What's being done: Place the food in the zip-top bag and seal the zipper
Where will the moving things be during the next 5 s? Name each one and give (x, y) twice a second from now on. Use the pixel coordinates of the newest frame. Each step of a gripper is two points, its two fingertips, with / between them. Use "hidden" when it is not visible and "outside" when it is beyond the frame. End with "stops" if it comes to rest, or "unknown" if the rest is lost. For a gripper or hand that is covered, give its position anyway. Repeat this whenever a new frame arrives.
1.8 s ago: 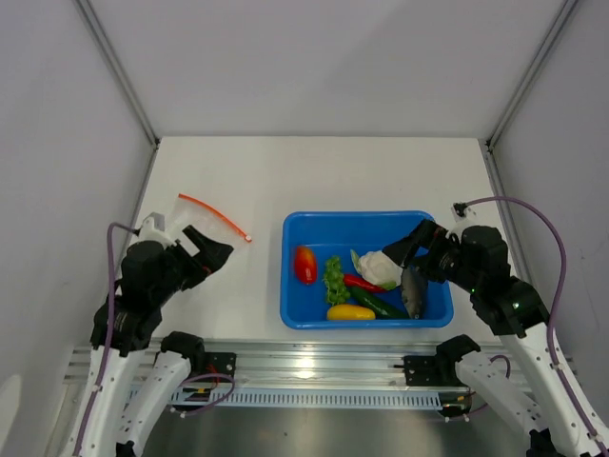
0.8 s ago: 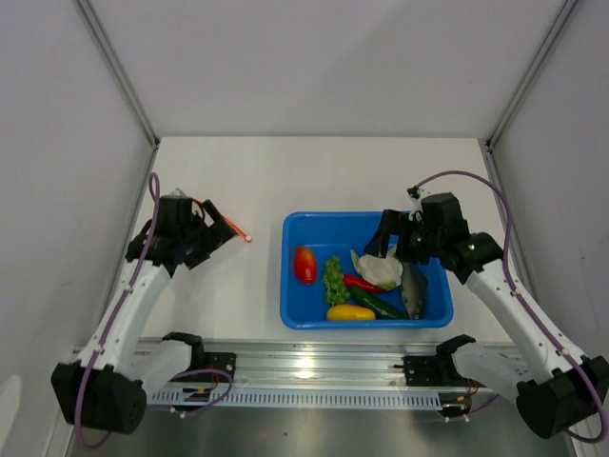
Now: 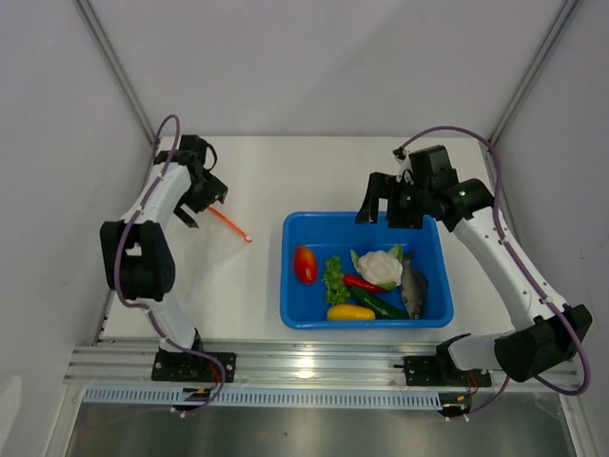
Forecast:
clear zip-top bag with orange zipper: (195, 248) (195, 248) (195, 248) (195, 248) (197, 247) (205, 252) (215, 262) (221, 268) stops
robot's left gripper: (196, 226)/(219, 204) (202, 212)/(222, 193) (197, 223)/(218, 205) (205, 227)/(214, 220) (209, 224)/(209, 224) (234, 228)/(234, 228) (238, 246)/(238, 246) (241, 259)/(241, 259) (244, 266)/(244, 266) stops
robot's right gripper: (357, 220)/(387, 224) (364, 223)/(395, 228) (372, 222)/(403, 228) (376, 226)/(407, 232) (376, 227)/(407, 234) (376, 227)/(407, 233) (366, 240)/(397, 244) (365, 261)/(397, 259) (361, 268)/(392, 261) (369, 277)/(398, 264) (379, 274)/(398, 265)

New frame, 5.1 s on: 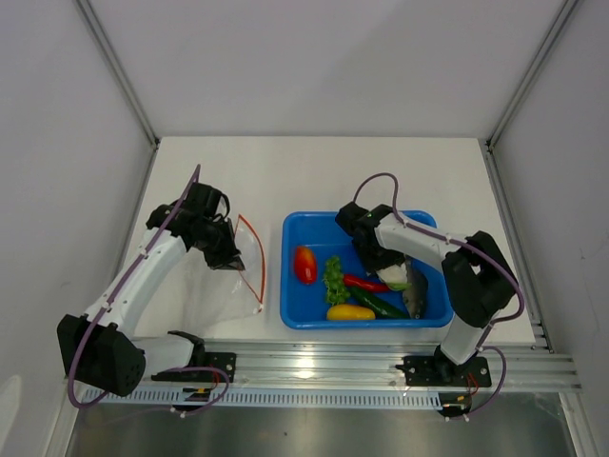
clear zip-top bag with orange zipper: (223, 271) (223, 271) (223, 271) (224, 270) (225, 269) (229, 260) (235, 255) (237, 254) stops
white cauliflower with green leaves: (388, 269) (384, 268) (348, 233) (311, 198) (273, 192) (267, 204) (267, 213) (268, 216) stops
robot's left gripper: (243, 268)/(243, 268) (242, 269)/(242, 269) (241, 268)/(241, 268) (240, 266)/(240, 266) (243, 264)/(243, 264) (247, 252)/(247, 252) (250, 242)/(250, 242) (250, 237)/(250, 237) stops
robot's right gripper: (380, 273)/(397, 266) (379, 269)/(390, 265) (348, 231)/(364, 229) (301, 196)/(315, 199) (263, 193)/(274, 200) (259, 204)/(269, 212) (258, 215)/(269, 225) (260, 218)/(271, 227) (258, 220)/(270, 229) (255, 220)/(267, 230) (252, 218)/(270, 232)

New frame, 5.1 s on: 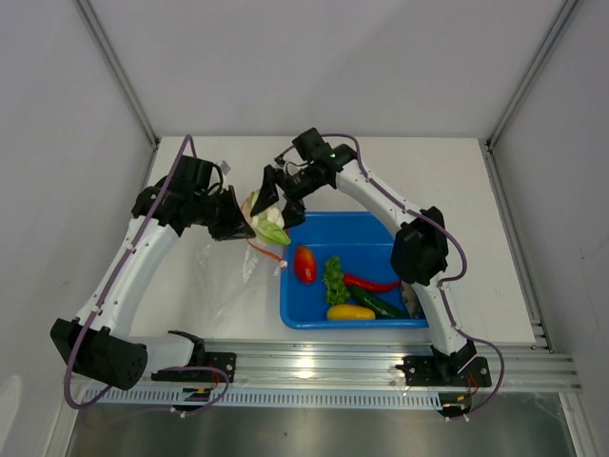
white cauliflower with green leaves: (265, 218) (265, 225) (265, 232) (249, 261) (240, 274) stops
grey toy fish: (413, 286) (413, 286) (413, 286) (413, 286) (413, 286) (413, 286) (413, 286) (415, 286) (408, 286) (403, 284) (400, 281)
robot's right gripper: (252, 217)/(271, 232) (260, 217)/(280, 231) (259, 217)/(280, 231) (259, 213)/(281, 226) (296, 205)/(323, 211) (369, 232)/(399, 238) (397, 269)/(428, 272) (400, 286)/(429, 288) (398, 294)/(414, 293) (400, 294)/(412, 293) (394, 280)/(406, 281)

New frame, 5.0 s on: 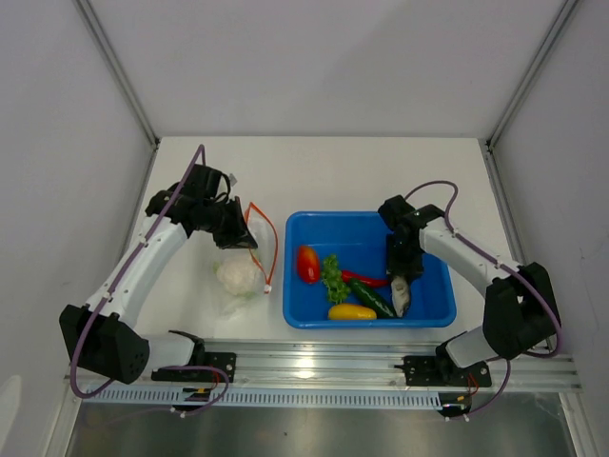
grey toy fish: (400, 281) (361, 236) (322, 217) (295, 237) (279, 243) (272, 245) (270, 240) (269, 244) (264, 244) (266, 247) (268, 251)
robot's right gripper: (394, 280)/(406, 281) (366, 237)/(377, 239) (314, 210)/(319, 214) (291, 245)/(297, 251) (267, 239)/(272, 249) (265, 242)/(271, 253) (264, 237)/(270, 247) (262, 243)/(269, 252) (257, 242)/(264, 250) (259, 244)/(268, 251) (263, 243)/(273, 248)

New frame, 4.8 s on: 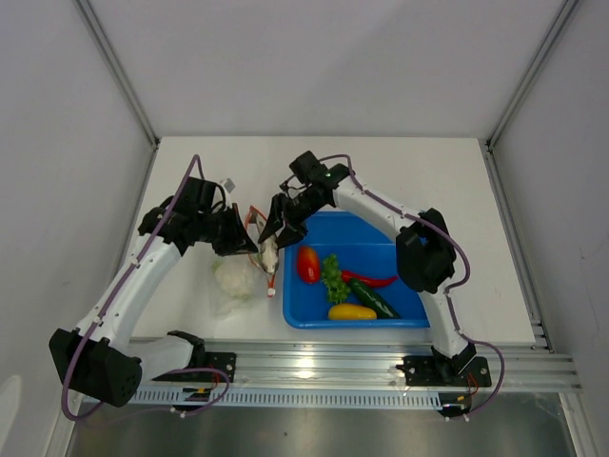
clear zip-top bag with orange zipper: (244, 263) (247, 263) (248, 263) (248, 263) (248, 263) (248, 264) (250, 252) (242, 244) (243, 245) stops
white cauliflower with green leaves: (236, 275) (236, 276) (236, 276) (236, 276) (236, 276) (235, 276) (246, 267) (236, 262) (235, 265) (241, 271) (243, 268)
grey toy fish: (267, 247) (268, 256) (268, 261) (266, 261) (266, 261) (265, 261) (263, 252) (254, 245) (255, 250) (260, 259) (259, 259)
robot's left gripper: (256, 250)/(256, 250) (258, 247)/(258, 247) (260, 248)/(260, 248) (259, 250)/(259, 250) (259, 250)/(259, 250) (258, 250)/(258, 250) (235, 234)/(235, 234) (239, 234)/(239, 234) (251, 246)/(251, 246) (251, 230)/(251, 230) (245, 237)/(245, 237)
robot's right gripper: (261, 243)/(270, 250) (264, 245)/(277, 249) (259, 244)/(282, 249) (285, 238)/(295, 239) (281, 247)/(287, 247) (280, 251)/(280, 251) (266, 230)/(266, 230) (266, 231)/(266, 231) (271, 229)/(271, 229) (264, 226)/(264, 226) (260, 233)/(260, 233)

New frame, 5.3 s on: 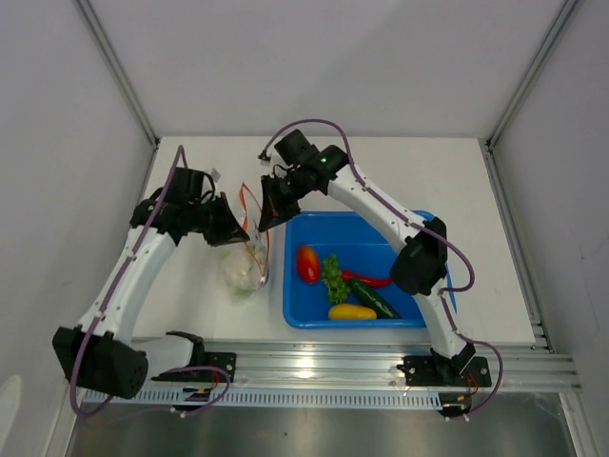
clear zip-top bag with orange zipper: (247, 246) (250, 240) (254, 242) (255, 241) (257, 241) (258, 241) (259, 242) (259, 243) stops
white cauliflower with green leaves: (243, 268) (248, 263) (251, 265) (253, 265) (254, 265) (255, 265) (255, 265) stops
grey toy fish: (260, 256) (261, 253) (267, 255) (269, 254) (270, 254) (271, 255) (271, 255) stops
dark green cucumber: (374, 299) (374, 299) (374, 299) (374, 299) (374, 299) (379, 302) (385, 305) stops
yellow mango: (352, 313) (352, 313) (352, 313) (352, 313) (352, 313) (351, 313) (350, 313) (348, 313) (343, 312) (332, 312) (326, 312)
robot's right gripper: (261, 230)/(261, 230) (257, 222)/(257, 222) (258, 225)/(272, 224) (316, 228)/(338, 223) (352, 279)/(373, 273) (353, 289)/(371, 283) (358, 288)/(362, 287) (356, 286)/(373, 279) (361, 297)/(387, 287) (359, 317)/(387, 304) (366, 310)/(386, 300)

